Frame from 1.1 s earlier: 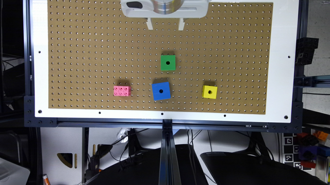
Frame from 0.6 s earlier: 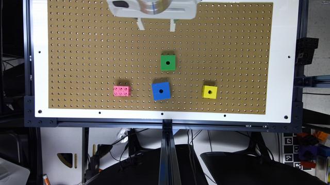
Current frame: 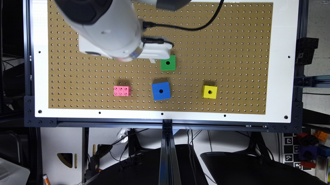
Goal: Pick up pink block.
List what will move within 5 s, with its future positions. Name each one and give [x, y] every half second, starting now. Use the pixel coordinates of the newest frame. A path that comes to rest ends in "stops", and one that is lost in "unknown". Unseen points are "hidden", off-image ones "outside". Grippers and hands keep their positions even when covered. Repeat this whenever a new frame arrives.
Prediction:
gripper: [138, 58] [123, 70] [111, 79] [110, 80] [116, 82] [117, 86] [119, 90] [121, 90] [122, 90] [122, 90] [118, 90]

